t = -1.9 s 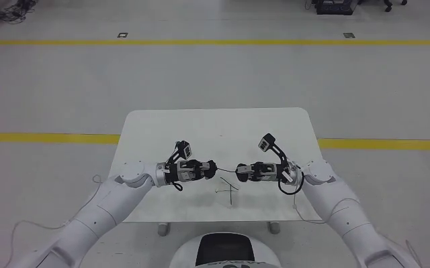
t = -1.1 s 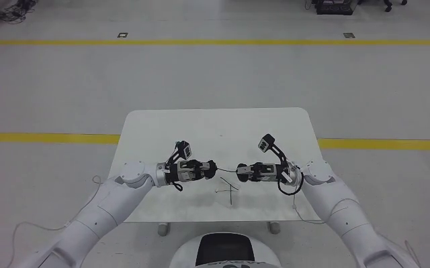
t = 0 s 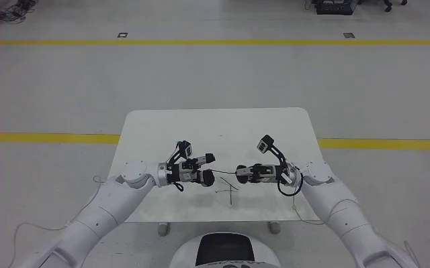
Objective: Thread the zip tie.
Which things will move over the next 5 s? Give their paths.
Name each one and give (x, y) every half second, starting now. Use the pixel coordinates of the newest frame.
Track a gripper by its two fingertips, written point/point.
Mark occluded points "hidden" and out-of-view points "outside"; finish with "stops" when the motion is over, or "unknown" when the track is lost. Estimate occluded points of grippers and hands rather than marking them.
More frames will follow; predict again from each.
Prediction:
black zip tie: (224, 172) (222, 180) (221, 179) (219, 178) stops
robot's left gripper: (213, 179)/(213, 157) (216, 186)/(213, 161) (218, 184)/(217, 162) (219, 181)/(219, 160) (219, 183)/(218, 161) (220, 183)/(220, 162) (221, 184)/(221, 163) (223, 182)/(224, 166) (225, 179)/(225, 170) (226, 177)/(226, 172) (227, 177)/(227, 174)
robot's right gripper: (235, 174)/(235, 174) (234, 181)/(234, 181) (232, 180)/(231, 181) (229, 179)/(229, 179) stops

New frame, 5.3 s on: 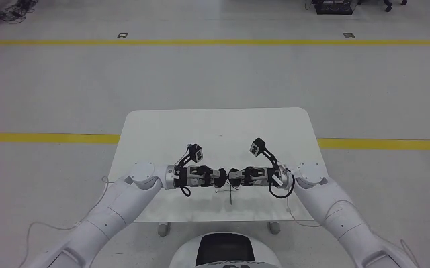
black zip tie: (217, 177) (217, 177) (217, 177) (216, 177) (216, 177) (208, 172) (192, 166) (187, 163) stops
robot's left gripper: (227, 176)/(227, 175) (227, 176)/(227, 175) (227, 177)/(227, 176) (225, 176)/(225, 176) (225, 177)/(225, 177) (218, 171)/(218, 171) (201, 164)/(201, 164) (196, 161)/(196, 161) stops
robot's right gripper: (228, 177)/(228, 177) (228, 177)/(227, 177) (227, 177)/(227, 178) (236, 168)/(232, 182) (240, 166)/(234, 182) (240, 166)/(234, 182) (240, 166)/(234, 182) (233, 171)/(235, 183) (228, 181)/(244, 179) (231, 189)/(249, 173) (232, 193)/(248, 170)

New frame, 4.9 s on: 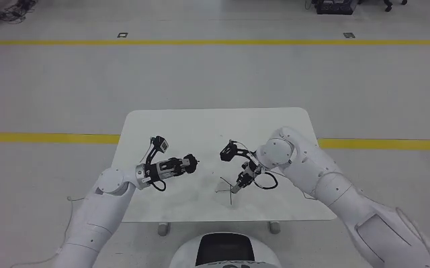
robot's left gripper: (196, 161)/(196, 161) (196, 161)/(196, 161) (196, 161)/(196, 161) (195, 160)/(195, 160) (188, 158)/(188, 157) stops
robot's right gripper: (232, 193)/(248, 170) (232, 197)/(246, 169) (234, 199)/(244, 169) (232, 199)/(242, 168) (230, 199)/(237, 172) (227, 195)/(230, 183) (226, 196)/(229, 185) (226, 195)/(229, 186) (226, 195)/(229, 187) (227, 195)/(228, 193) (226, 195)/(229, 187)

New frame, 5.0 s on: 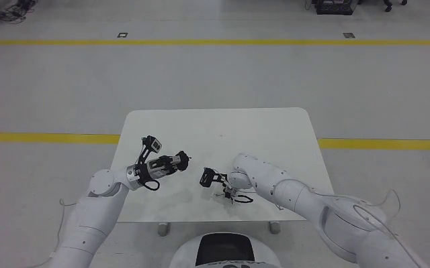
black zip tie: (226, 194) (226, 194) (226, 193) (227, 191) (227, 189) (226, 188) (230, 184) (231, 183) (222, 169) (215, 157) (215, 157)
robot's right gripper: (226, 195)/(229, 187) (227, 196)/(229, 190) (229, 193)/(229, 193) (228, 192)/(228, 191) (226, 188)/(226, 187) (228, 188)/(228, 187) (228, 181)/(228, 181) (228, 182)/(228, 182) (230, 183)/(231, 182) (242, 166)/(243, 166) (236, 171)/(242, 157)

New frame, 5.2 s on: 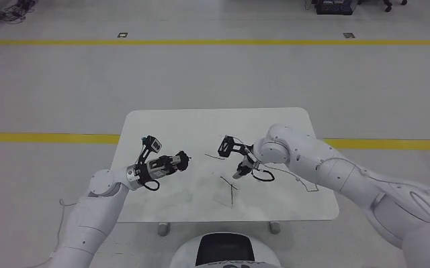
robot's right gripper: (234, 178)/(245, 154) (225, 181)/(240, 155) (225, 181)/(239, 155) (223, 179)/(237, 152) (218, 169)/(234, 145) (217, 169)/(233, 145) (213, 159)/(231, 137) (216, 153)/(219, 150) (217, 151)/(218, 151) (220, 155)/(220, 155) (221, 157)/(221, 157)

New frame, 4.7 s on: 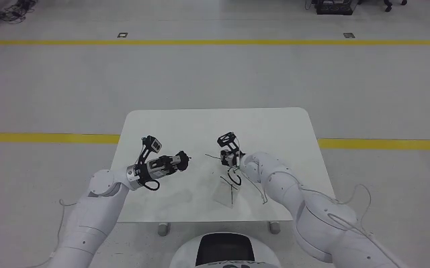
robot's right gripper: (221, 156)/(221, 156) (222, 158)/(222, 158) (221, 155)/(221, 155) (218, 152)/(218, 151) (215, 151)/(215, 151) (215, 159)/(215, 158) (219, 169)/(219, 168) (225, 183)/(225, 183) (226, 186)/(226, 186) (229, 189)/(229, 189) (231, 192)/(231, 192)

